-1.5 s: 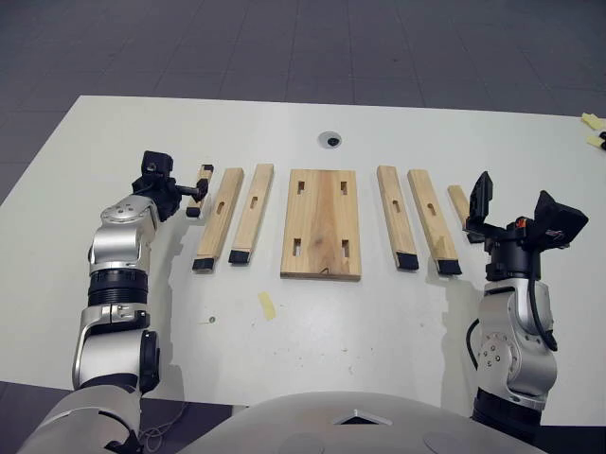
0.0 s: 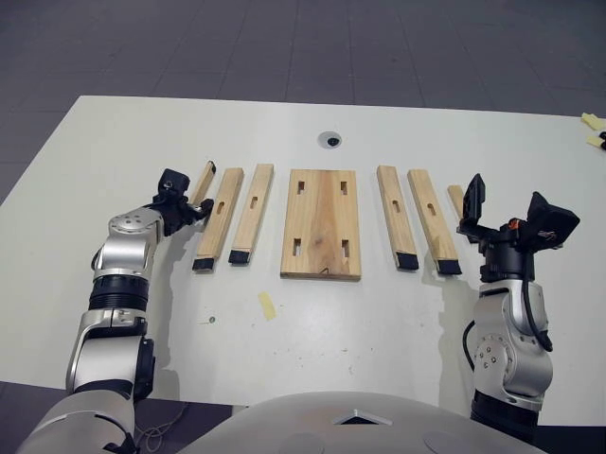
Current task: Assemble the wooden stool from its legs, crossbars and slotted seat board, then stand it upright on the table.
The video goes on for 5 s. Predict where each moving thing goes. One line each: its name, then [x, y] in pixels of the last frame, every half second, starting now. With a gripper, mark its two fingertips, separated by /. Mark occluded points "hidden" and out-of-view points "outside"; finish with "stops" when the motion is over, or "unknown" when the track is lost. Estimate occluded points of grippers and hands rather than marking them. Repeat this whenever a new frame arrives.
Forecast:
short wooden crossbar: [202, 186] [201, 185] [200, 184] [283, 164] [356, 152] [379, 170] [389, 169] [396, 176] [404, 178] [413, 180] [418, 183]
left gripper: [187, 201]/[209, 202] [187, 198]/[204, 199] [187, 194]/[198, 196] [268, 177]/[278, 181] [337, 169]/[346, 173] [356, 188]/[365, 194] [364, 189]/[374, 195] [358, 190]/[370, 197] [316, 163]/[339, 168] [274, 136]/[307, 139] [246, 122]/[286, 123]
right gripper: [478, 174]/[535, 192] [478, 174]/[534, 192] [477, 174]/[534, 192] [439, 171]/[467, 172] [405, 162]/[414, 149] [393, 138]/[414, 127] [393, 144]/[402, 137] [393, 155]/[398, 147] [404, 159]/[412, 156] [414, 162]/[426, 164] [419, 166]/[434, 171]

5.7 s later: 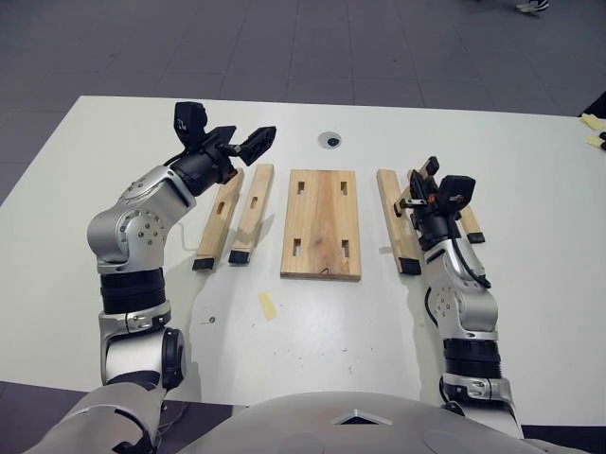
short wooden crossbar: [416, 186] [418, 190] [428, 193] [438, 201] [439, 205] [438, 204] [437, 204] [436, 204] [433, 204] stops
slotted wooden leg: [399, 222] [400, 226] [406, 229] [415, 236] stops
left gripper: [236, 127]/[276, 128] [238, 131]/[277, 132] [241, 134]/[281, 136] [245, 133]/[285, 135] [242, 131]/[281, 130] [243, 132]/[282, 130] [244, 132]/[282, 130] stops
right gripper: [415, 171]/[430, 175] [417, 175]/[432, 179] [428, 177]/[443, 181] [438, 185]/[453, 190] [447, 177]/[465, 182] [469, 121]/[506, 130] [463, 83]/[521, 94] [429, 106]/[487, 113] [430, 85]/[490, 92] [432, 63]/[494, 71] [436, 47]/[499, 55]

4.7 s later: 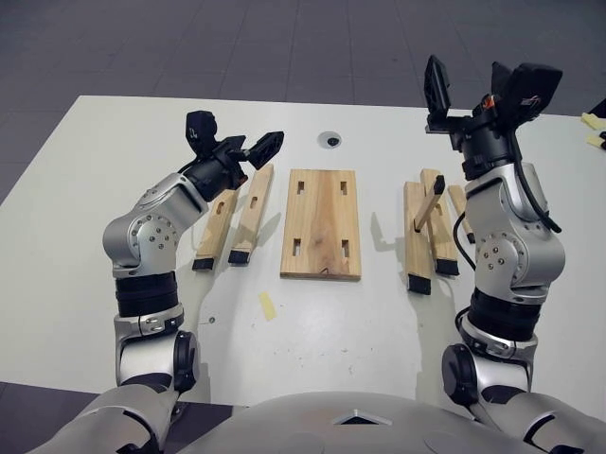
short wooden crossbar: [430, 203] [429, 204] [429, 204] [429, 204] [430, 204] [436, 206] [443, 211] [451, 217] [446, 150] [441, 83] [423, 55]
slotted wooden leg: [418, 237] [418, 237] [418, 237] [418, 237] [417, 237] [415, 235] [413, 229] [411, 223] [398, 173] [386, 122] [362, 105]
slotted wooden leg: [439, 221] [439, 221] [439, 221] [439, 221] [439, 221] [440, 221] [446, 221] [452, 221] stops
left gripper: [245, 136]/[283, 132] [246, 136]/[284, 133] [246, 137]/[284, 133] [245, 140]/[284, 136] [241, 146]/[280, 142] [237, 149]/[275, 144] [235, 154]/[273, 150] [233, 160]/[271, 155] [249, 122]/[281, 99] [265, 84]/[291, 43] [284, 75]/[305, 23]
right gripper: [433, 55]/[495, 62] [439, 41]/[502, 50] [429, 76]/[488, 82] [423, 131]/[480, 133] [425, 185]/[480, 190] [386, 249]/[428, 251] [391, 248]/[425, 249] [397, 247]/[423, 246] [394, 204]/[417, 199] [392, 161]/[411, 151] [377, 148]/[394, 135]

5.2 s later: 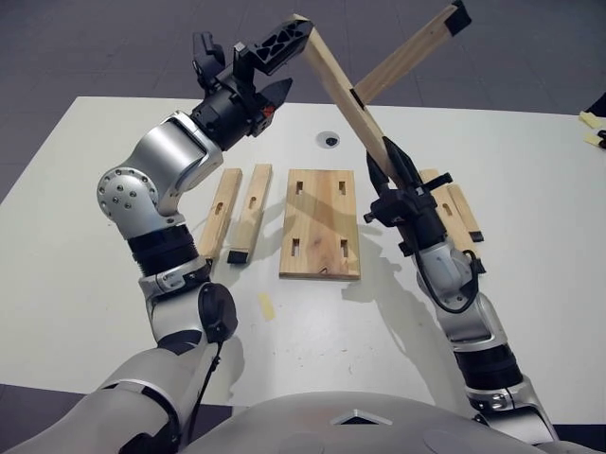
short wooden crossbar: [412, 54] [389, 58] [389, 60] [349, 71] [343, 68] [326, 66] [302, 72] [284, 113] [266, 154] [254, 184] [260, 190]
slotted wooden leg: [350, 107] [329, 113] [329, 114] [310, 132] [308, 129] [284, 112] [251, 96] [236, 120] [221, 144] [213, 165] [219, 171]
slotted wooden leg: [252, 214] [252, 214] [252, 214] [252, 214] [252, 214] [252, 214] [251, 213] [245, 211] [240, 209] stops
slotted wooden seat board: [321, 224] [321, 224] [321, 224] [321, 224] [321, 224] [321, 224] [319, 224] [311, 225] [302, 226] stops
left gripper: [292, 78]/[312, 24] [294, 88]/[313, 27] [301, 95]/[325, 33] [288, 83]/[301, 43] [280, 87]/[290, 59] [258, 73]/[266, 47] [231, 55]/[239, 28] [222, 74]/[232, 57] [212, 93]/[226, 87] [207, 111]/[222, 112] [214, 117]/[229, 119]
right gripper: [367, 151]/[384, 137] [351, 159]/[366, 143] [351, 163]/[367, 146] [341, 177]/[351, 155] [342, 174]/[350, 150] [354, 179]/[371, 152] [368, 190]/[400, 160] [364, 211]/[400, 182] [359, 231]/[400, 204] [358, 243]/[403, 218] [358, 242]/[404, 216]

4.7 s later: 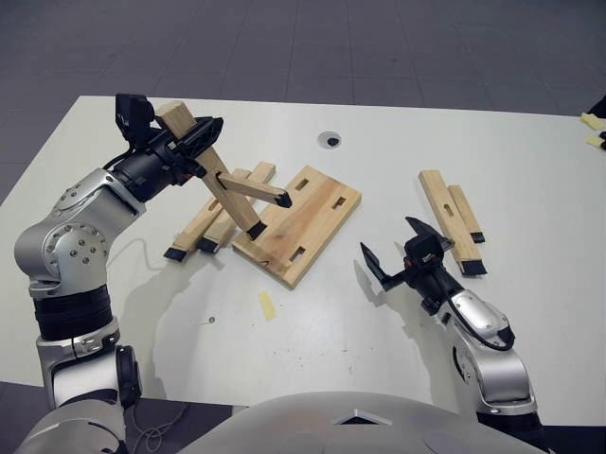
short wooden crossbar: [254, 190] [264, 189] [276, 219] [279, 207] [280, 199] [281, 198] [295, 200] [302, 198] [310, 196] [315, 195] [315, 195]
slotted wooden leg: [213, 171] [223, 171] [234, 193] [238, 178] [240, 168] [241, 168] [250, 171] [255, 173] [261, 174] stops
slotted wooden seat board: [297, 226] [301, 226] [302, 227] [306, 221] [307, 217] [308, 216] [316, 212] [318, 210] [321, 208] stops
left gripper: [207, 118]/[223, 119] [219, 116]/[234, 118] [234, 146]/[247, 150] [226, 99]/[251, 105] [221, 71]/[253, 78] outside [226, 48]/[278, 43] [198, 56]/[251, 55] [171, 64]/[223, 66] [160, 104]/[207, 114] [176, 196]/[208, 212]
right gripper: [361, 242]/[406, 218] [357, 241]/[402, 215] [361, 238]/[406, 211] [360, 234]/[406, 206] [358, 229]/[404, 202] [355, 226]/[401, 200] [356, 226]/[403, 200] [357, 227]/[404, 201] [358, 227]/[406, 203] [359, 228]/[408, 205] [364, 227]/[413, 204]

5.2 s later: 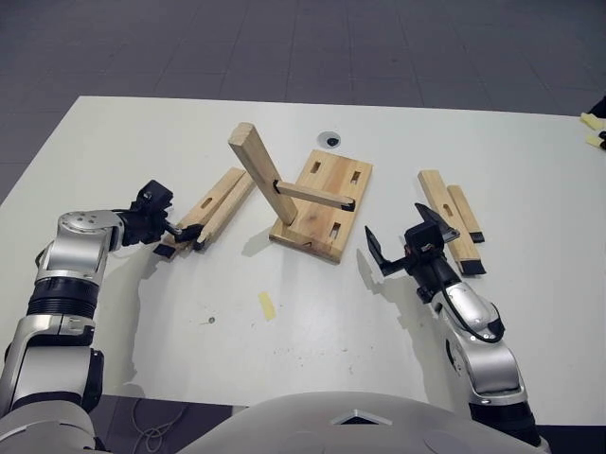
short wooden crossbar: [315, 195] [315, 195] [315, 195] [314, 195] [314, 195] [314, 195] [314, 195] [314, 195] [314, 195] [314, 195] [369, 214]
slotted wooden leg: [264, 176] [264, 176] [264, 176] [263, 176] [263, 176] [263, 176] [263, 176] [263, 176] [263, 176] [263, 176] [315, 216]
slotted wooden leg: [200, 212] [194, 206] [169, 121] [144, 36] [230, 32] [344, 48] [394, 60] [392, 74] [414, 91] [483, 104] [515, 124]
slotted wooden seat board: [322, 206] [322, 206] [322, 206] [322, 206] [322, 206] [322, 206] [322, 206] [322, 206] [322, 206] [322, 206] [338, 219]
left gripper: [173, 212]/[203, 227] [175, 214]/[193, 233] [149, 143]/[175, 155] [124, 73]/[156, 78] [194, 66]/[224, 82] [289, 76]/[313, 107] [327, 80]/[348, 119] [328, 87]/[345, 126] [289, 0]/[331, 0] [207, 72]/[256, 88] [287, 78]/[330, 131]
right gripper: [365, 225]/[416, 203] [365, 224]/[415, 201] [382, 198]/[435, 179] [399, 171]/[454, 156] [414, 122]/[457, 96] [430, 67]/[455, 28] [446, 42]/[465, 0] [451, 45]/[462, 8] [469, 62]/[476, 33] [535, 80]/[545, 54] [563, 101]/[575, 75]

